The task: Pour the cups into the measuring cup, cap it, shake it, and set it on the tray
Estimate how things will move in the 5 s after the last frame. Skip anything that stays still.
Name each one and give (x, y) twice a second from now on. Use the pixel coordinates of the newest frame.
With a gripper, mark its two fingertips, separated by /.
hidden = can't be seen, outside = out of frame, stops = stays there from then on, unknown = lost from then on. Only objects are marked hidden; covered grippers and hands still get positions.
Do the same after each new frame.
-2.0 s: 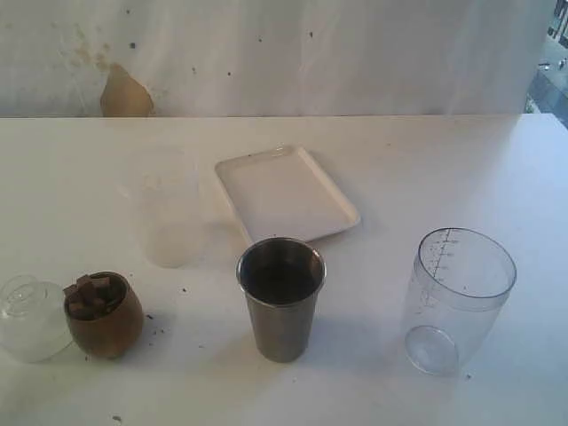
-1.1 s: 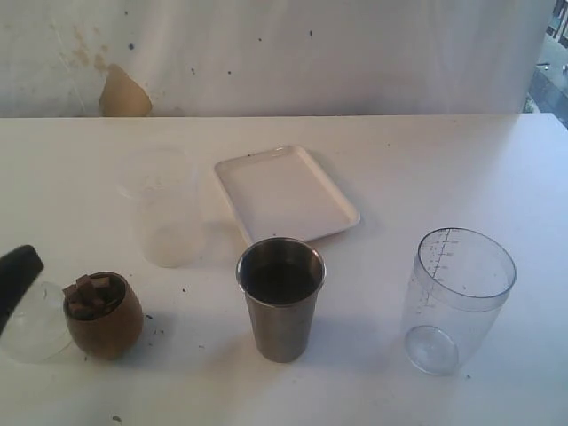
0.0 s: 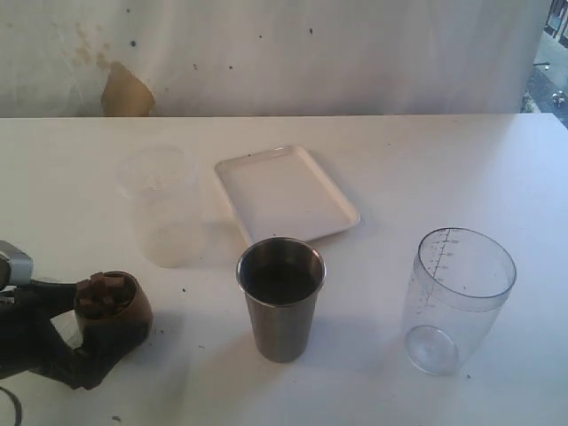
brown wooden cup: (114, 312) (114, 312) (115, 312) (121, 262) (127, 212) (241, 121) (356, 125) (430, 147) (436, 152) (443, 157) (450, 162)
brown cubes: (101, 294) (101, 294) (102, 294) (104, 245) (106, 196) (222, 104) (347, 111) (428, 139) (436, 149) (444, 157) (453, 166)
robot's left gripper: (92, 294)/(145, 330) (101, 296)/(152, 329) (119, 302)/(159, 334) (122, 295)/(158, 326) (127, 223)/(166, 253) (244, 108)/(289, 134) (377, 107)/(422, 145) (422, 134)/(453, 193) (431, 100)/(455, 169) (428, 91)/(452, 161) (438, 122)/(457, 193)

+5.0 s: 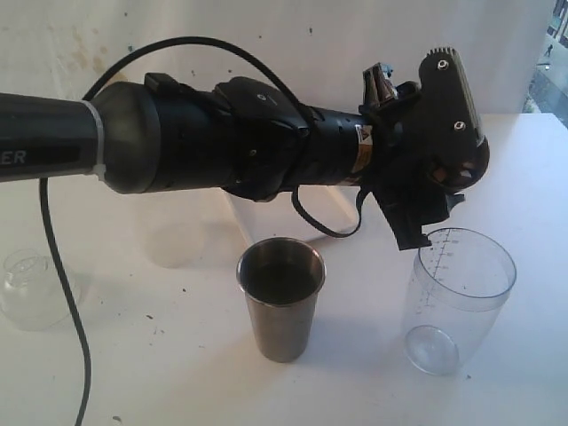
brown wooden cup: (450, 162) (450, 162) (452, 173) (447, 164) (445, 162) (449, 163) (448, 166) (439, 171) (458, 176) stops
robot's left gripper: (438, 122)/(457, 193) (441, 127)/(450, 200) (458, 134)/(459, 210) (454, 128)/(453, 203) (466, 132)/(461, 209) (456, 120)/(445, 194) (465, 120)/(450, 195) (443, 148)/(422, 217) (462, 136)/(438, 207) (466, 134)/(432, 201) (479, 140)/(438, 206)

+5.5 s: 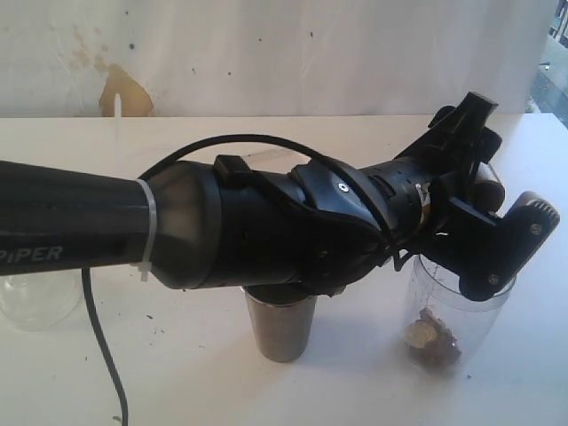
brown wooden cup: (461, 178) (460, 173) (461, 174) (461, 174) (465, 176) (467, 178) (479, 165) (510, 133) (316, 48) hidden (43, 149)
gold coins: (421, 335) (421, 335) (437, 343) (439, 352) (432, 349) (421, 342) stops
robot's left gripper: (479, 140)/(436, 204) (484, 138)/(436, 200) (488, 138)/(436, 198) (493, 141)/(434, 196) (502, 145)/(440, 199) (504, 147)/(439, 197) (504, 124)/(462, 198) (553, 101)/(532, 203) (316, 13)/(358, 86) outside/(148, 30) (33, 127)/(76, 129)

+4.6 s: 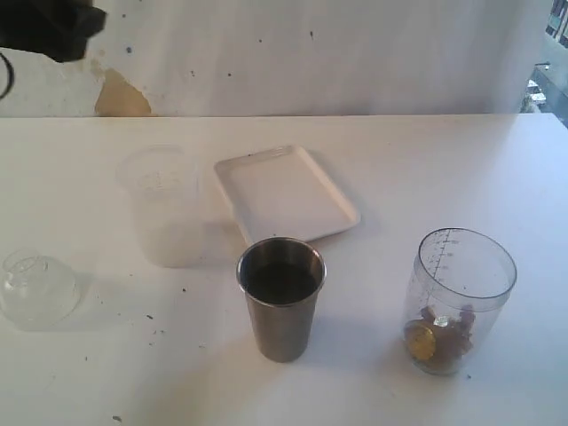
brown wooden cup: hidden (43, 149) (64, 185) (83, 190) stops
robot's left gripper: outside/(101, 16) (41, 148)/(82, 149) (63, 185)/(101, 188) (75, 187)/(119, 194) (38, 140)/(98, 150) (81, 86)/(127, 116) (115, 127)/(145, 149) (212, 216)/(237, 283) (234, 265)/(253, 329) (257, 263)/(273, 334) (274, 259)/(286, 332)

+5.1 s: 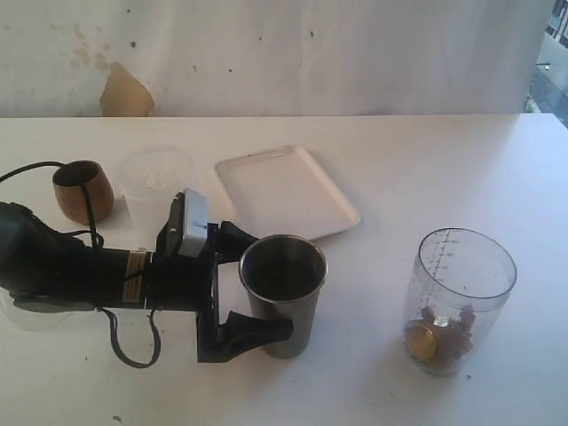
stainless steel cup: (283, 294) (283, 294) (283, 294) (313, 253) (350, 203) (387, 152) (412, 151) (433, 162) (438, 168) (439, 158) (444, 158)
robot's left gripper: (281, 260)/(293, 333) (298, 263)/(310, 336) (298, 259)/(313, 328) (301, 268)/(312, 319) (314, 184)/(331, 232) (381, 123)/(405, 176) (426, 142)/(445, 202) (448, 147)/(465, 211) (443, 146)/(452, 212) (443, 124)/(450, 193) (455, 127)/(451, 199)

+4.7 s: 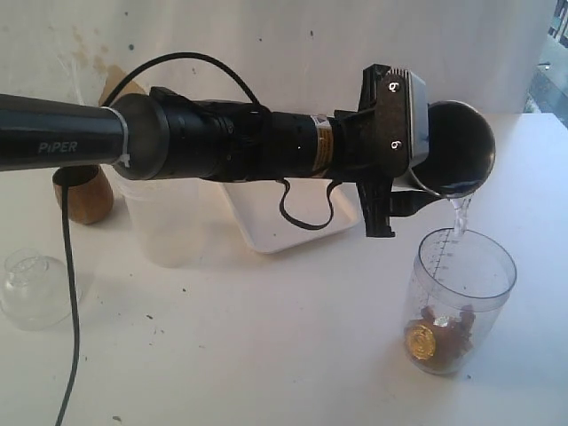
stainless steel cup: (441, 151) (446, 162) (449, 165) (450, 165) (454, 154) (431, 125) (349, 85) (206, 37) hidden (4, 179) (6, 193)
brown cubes: (441, 339) (442, 336) (443, 333) (445, 330) (445, 323) stops
gold coins: (421, 342) (417, 342) (415, 341) (414, 331) (423, 340) (428, 348) stops
robot's left gripper: (446, 121)/(450, 191) (461, 129)/(452, 201) (466, 129)/(448, 199) (471, 123)/(447, 192) (470, 117)/(452, 189) (440, 116)/(463, 181) (356, 64)/(397, 83) outside/(276, 21) outside/(21, 54) outside/(22, 143) outside/(27, 181)

